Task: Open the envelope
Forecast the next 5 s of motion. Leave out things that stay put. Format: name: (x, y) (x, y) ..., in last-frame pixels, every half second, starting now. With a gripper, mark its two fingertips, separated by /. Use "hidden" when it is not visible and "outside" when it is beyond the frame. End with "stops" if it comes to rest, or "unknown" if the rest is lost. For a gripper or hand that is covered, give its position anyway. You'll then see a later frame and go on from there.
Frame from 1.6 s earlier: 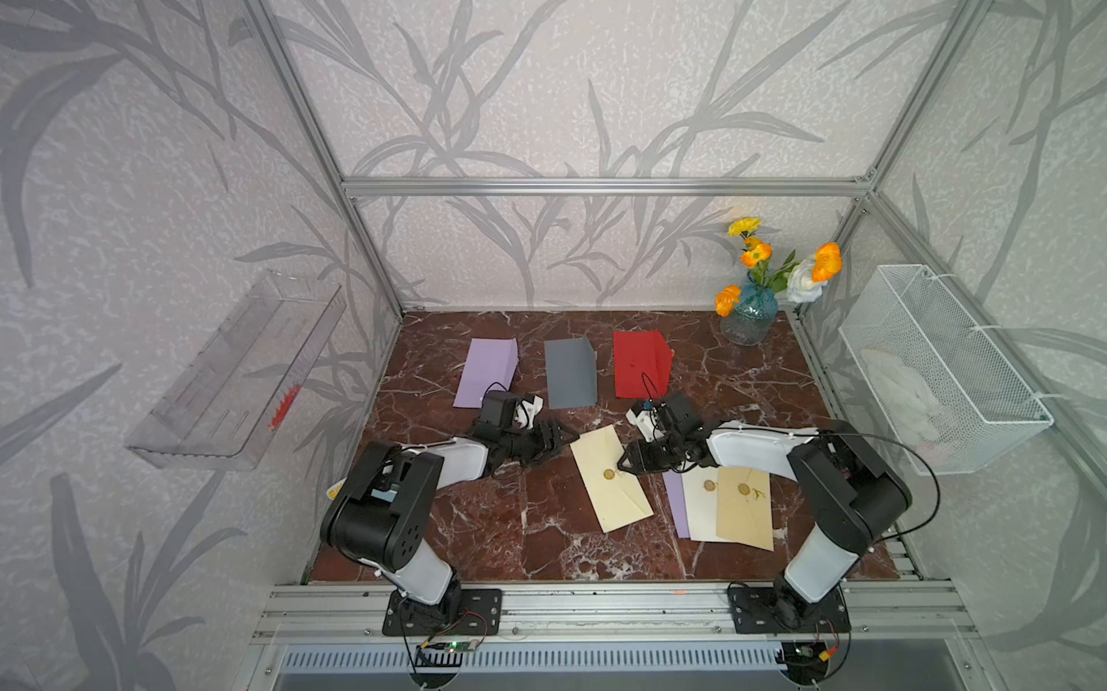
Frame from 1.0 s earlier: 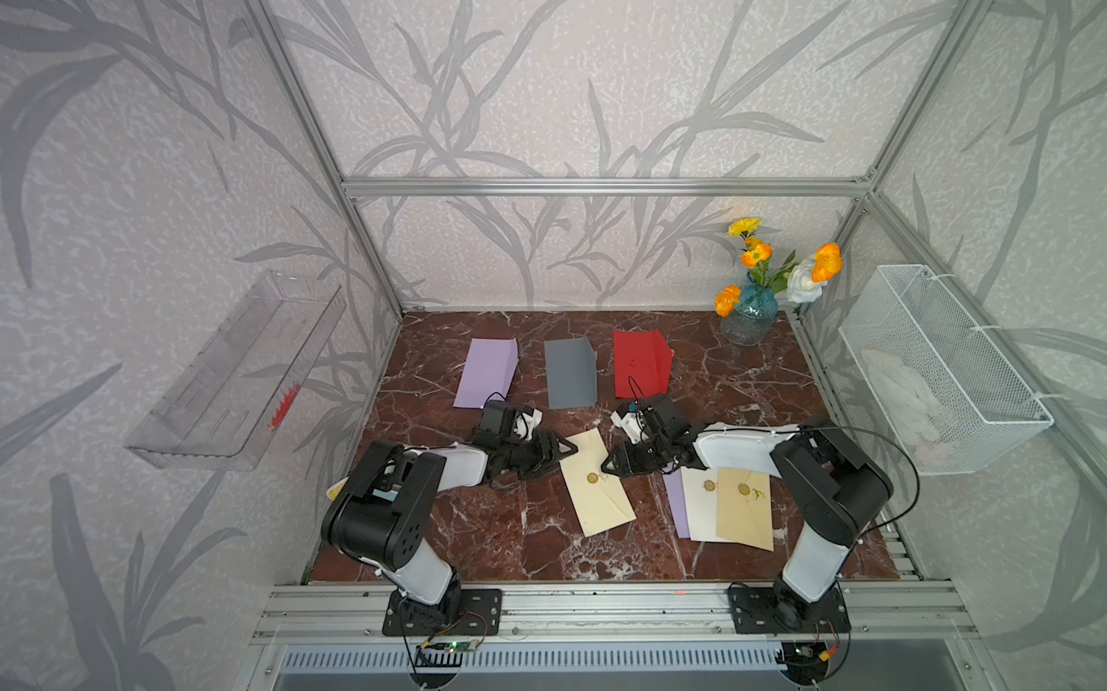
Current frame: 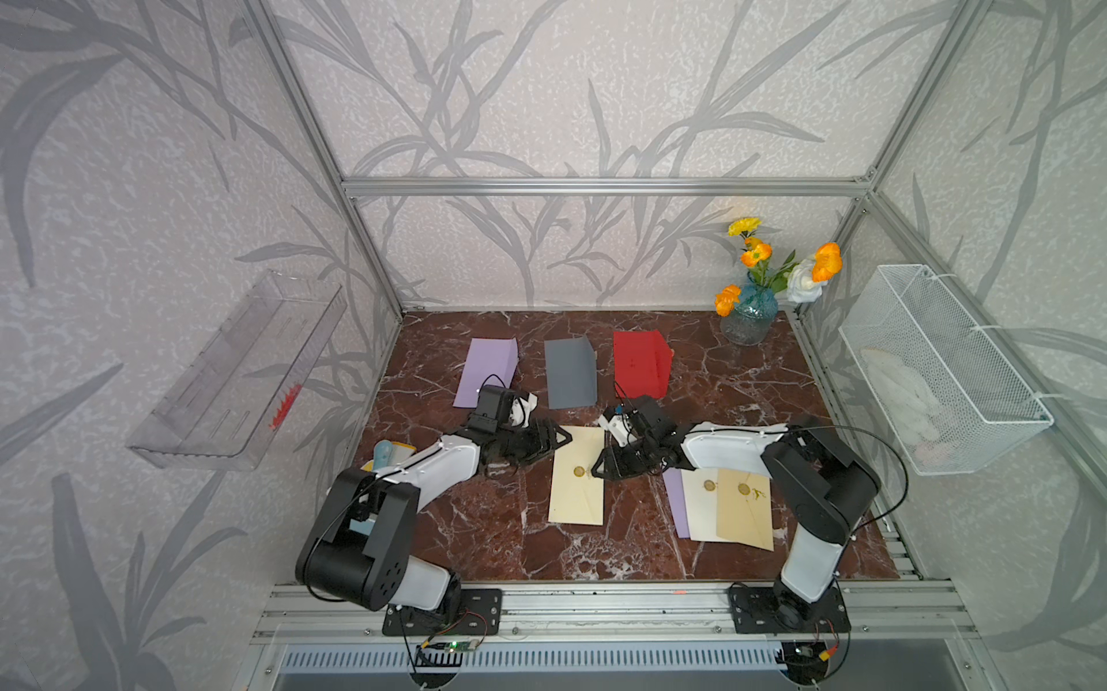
cream envelope with gold seal: (578, 475) (576, 474) (573, 473) (571, 472) (572, 468) (570, 466) (568, 466) (567, 466) (567, 466) (559, 444) (557, 412)
robot's left gripper: (551, 451)/(570, 439) (542, 480)/(562, 466) (538, 517)/(557, 497) (540, 521)/(558, 498) (543, 513)/(559, 492) (536, 504)/(553, 485) (529, 503)/(548, 484) (539, 493)/(556, 478) (544, 484)/(550, 480) (548, 466)/(549, 466) (544, 430)/(545, 429)
robot's right gripper: (591, 472)/(602, 470) (580, 468)/(589, 466) (576, 474)/(586, 471) (573, 474)/(583, 471) (573, 470)/(582, 468) (572, 470)/(580, 468) (570, 472)/(578, 469) (569, 472)/(577, 470) (568, 472)/(576, 470) (575, 471)/(584, 468) (580, 426)/(587, 424)

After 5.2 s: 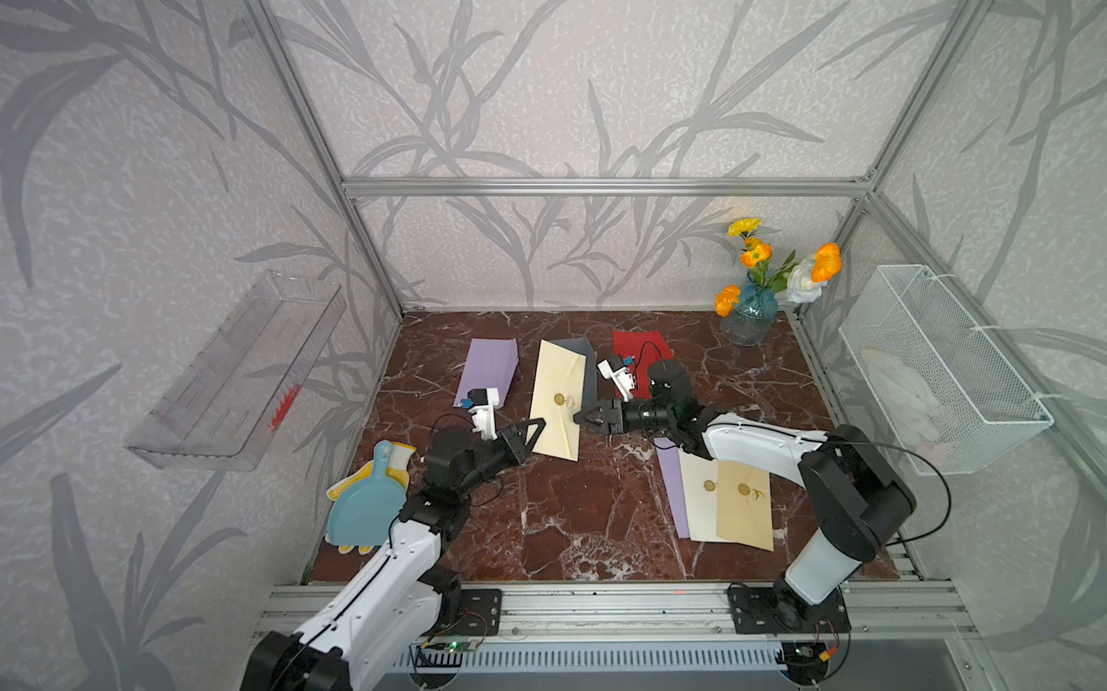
cream envelope with gold seal: (557, 399) (553, 392) (549, 395) (554, 416) (558, 431) (559, 434) (555, 424) (550, 412) (546, 402) stops
robot's left gripper: (542, 422)/(543, 422) (538, 418)/(539, 418) (534, 420)/(540, 417) (536, 401)/(546, 399) (550, 403)/(550, 403) (552, 405)/(552, 405) (541, 388)/(541, 388) (539, 380)/(539, 379) stops
robot's right gripper: (575, 419)/(580, 418) (564, 403)/(567, 403) (563, 399)/(563, 399) (568, 422)/(568, 422) (573, 437)/(573, 437) (573, 436)/(573, 436) (574, 423)/(586, 411) (573, 423)/(587, 409) (566, 427)/(581, 411) (565, 422)/(581, 406) (570, 415)/(587, 400)

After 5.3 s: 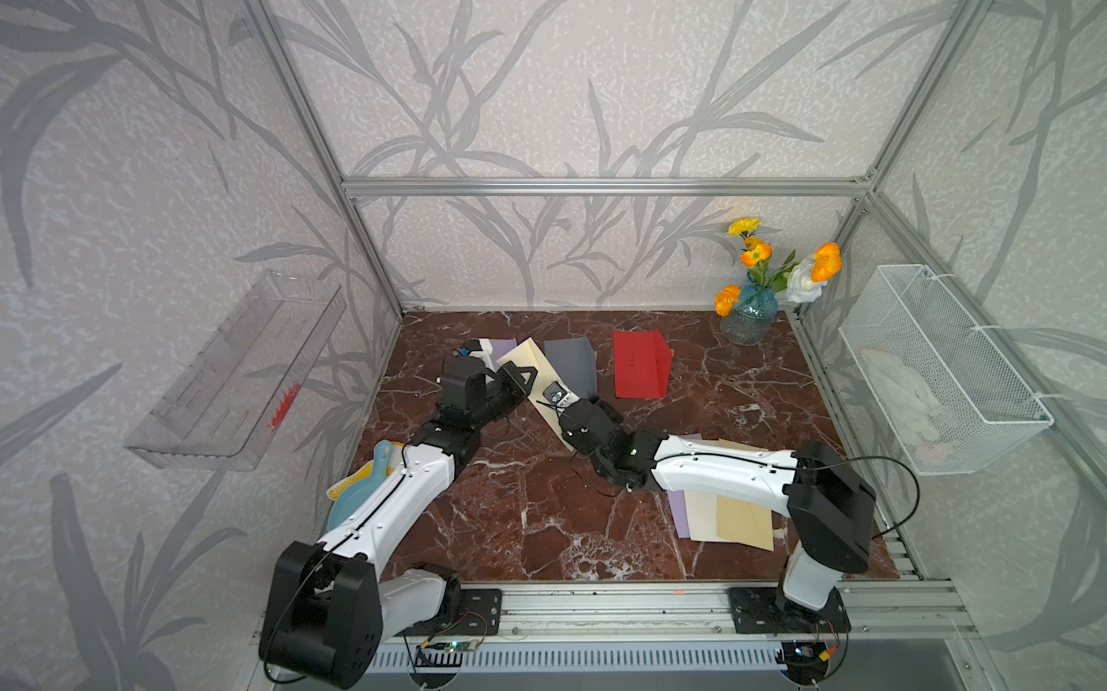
cream envelope with gold seal: (543, 394) (547, 392) (548, 394) (551, 393) (554, 392) (556, 389) (558, 386) (559, 385) (566, 410) (567, 422) (567, 419)
robot's left gripper: (536, 372)/(536, 371) (537, 377)/(538, 376) (538, 380)/(539, 379) (540, 381)/(540, 380) (542, 380)/(543, 380) (545, 381)/(545, 381) (545, 379)/(545, 378) (545, 378)/(545, 378) (556, 397)/(557, 396) stops
robot's right gripper: (571, 408)/(588, 393) (572, 401)/(589, 387) (572, 397)/(589, 382) (573, 397)/(590, 381) (573, 397)/(590, 381) (573, 397)/(592, 379) (570, 394)/(590, 375) (567, 388)/(588, 367) (560, 371)/(584, 352) (571, 375)/(598, 354) (568, 410)/(592, 384)

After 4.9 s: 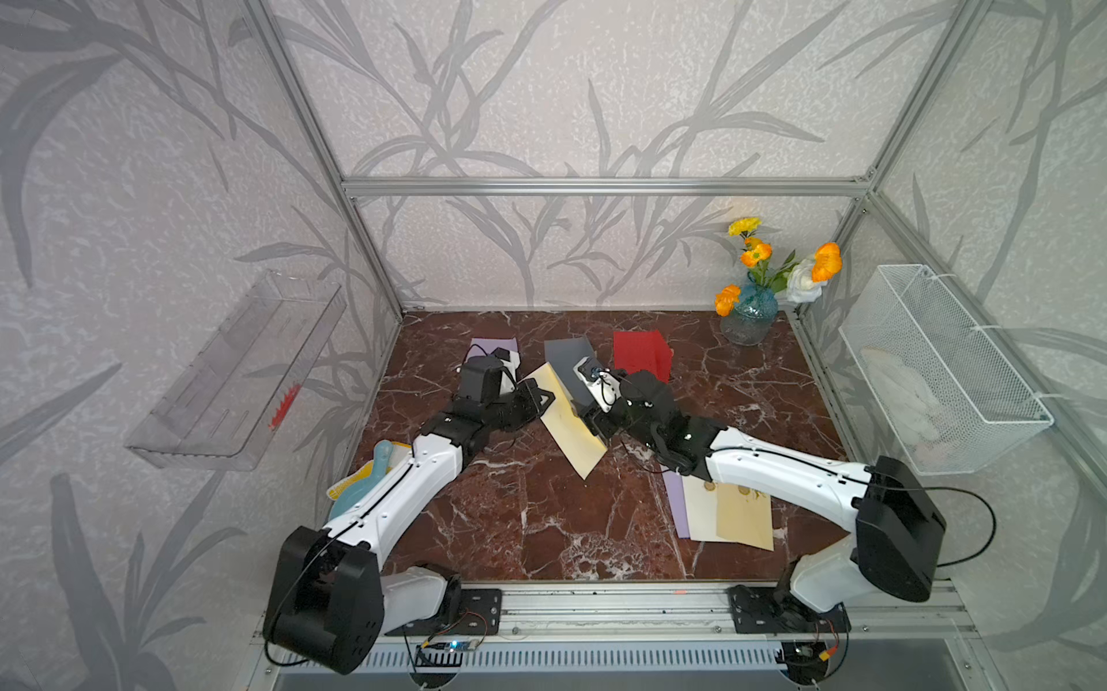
robot's left gripper: (553, 398)/(553, 397) (553, 396)/(553, 396) (552, 400)/(553, 400) (553, 400)/(554, 400) (562, 395)/(562, 395) (558, 390)/(558, 390) (551, 399)/(552, 399) (552, 396)/(553, 395) (555, 390)/(555, 390) (549, 394)/(549, 393) (526, 394)/(540, 383)
robot's right gripper: (572, 401)/(597, 376) (565, 421)/(587, 397) (579, 410)/(603, 390) (584, 400)/(609, 383) (586, 404)/(609, 390) (594, 400)/(617, 387) (623, 373)/(648, 364) (602, 406)/(615, 396) (599, 409)/(602, 405) stops

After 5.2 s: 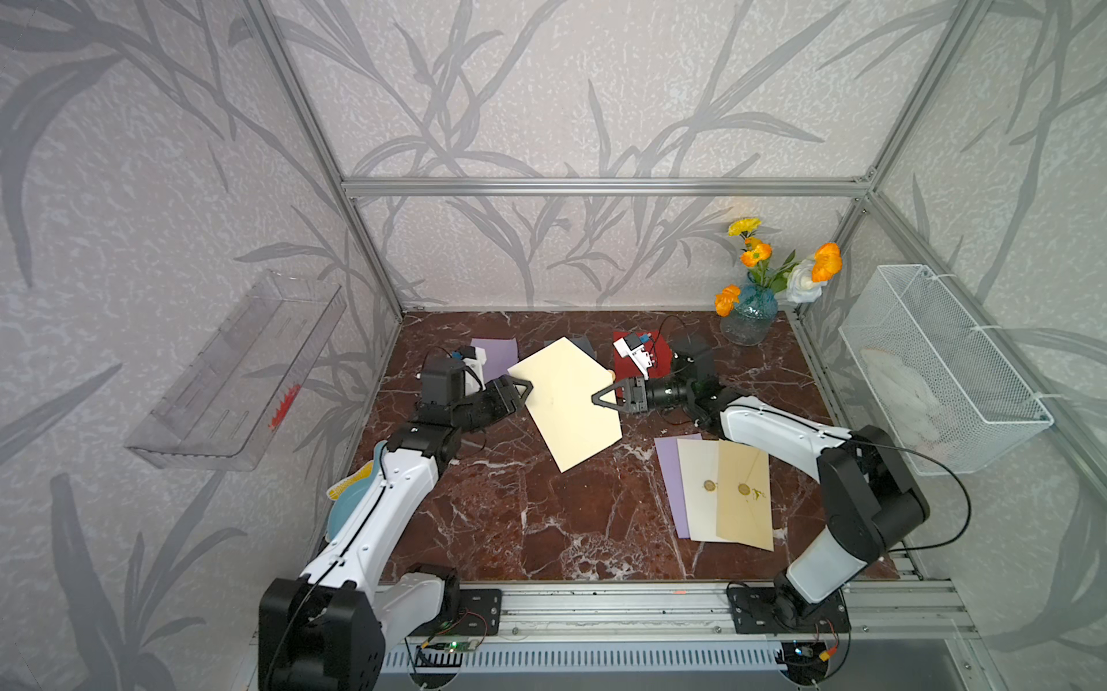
cream envelope with gold seal: (566, 403) (526, 434) (491, 470) (472, 468) (465, 474) stops
robot's left gripper: (512, 396)/(529, 385) (482, 384)/(508, 373) (482, 390)/(508, 379) (484, 389)/(509, 377) (485, 389)/(510, 377) (487, 388)/(512, 376) (532, 392)/(553, 380) (610, 396)/(627, 388) (667, 423)/(683, 417) (696, 457)/(713, 453) (703, 470)/(721, 466)
robot's right gripper: (593, 400)/(593, 400) (544, 430)/(544, 430) (502, 468)/(502, 468) (486, 466)/(486, 466) (478, 475)/(484, 479) (488, 471)/(501, 480) (573, 403)/(592, 406) (682, 429)/(702, 435) (734, 463)/(749, 472) (754, 475)/(764, 485) (750, 481)/(757, 489)

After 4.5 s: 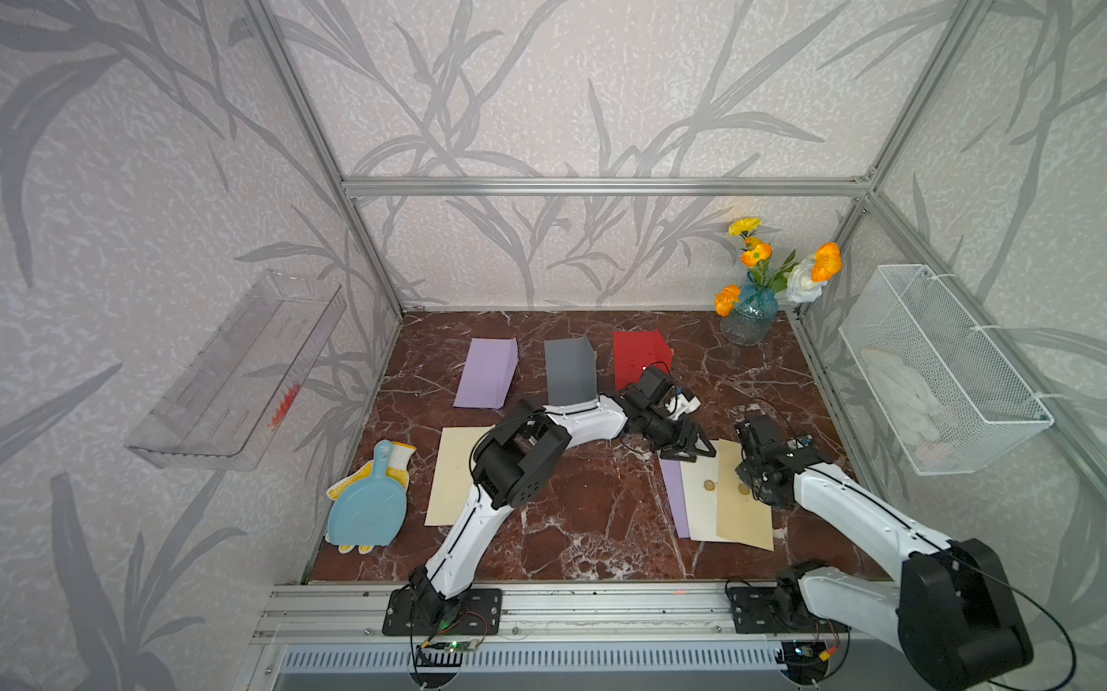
tan envelope with gold seal: (744, 496) (732, 484) (721, 472) (712, 464) (706, 461) (706, 460) (694, 416) (655, 402) (634, 389) (617, 376) (610, 371)
robot's left gripper: (696, 457)/(713, 453) (703, 470)/(721, 466) (694, 478)/(712, 474) (693, 472)/(709, 468) (695, 470)/(701, 468) (697, 467)/(697, 467) (689, 428)/(690, 428) (652, 419)/(652, 419) (619, 393)/(619, 393) (602, 389)/(602, 389) (605, 388)/(605, 388)
robot's right gripper: (754, 475)/(764, 485) (750, 481)/(757, 489) (731, 462)/(735, 467) (721, 457)/(724, 460) (717, 456)/(718, 458) (713, 457)/(718, 462) (704, 412)/(717, 420) (661, 386)/(683, 391) (619, 373)/(636, 371) (633, 359)/(646, 359) (620, 363)/(622, 364)

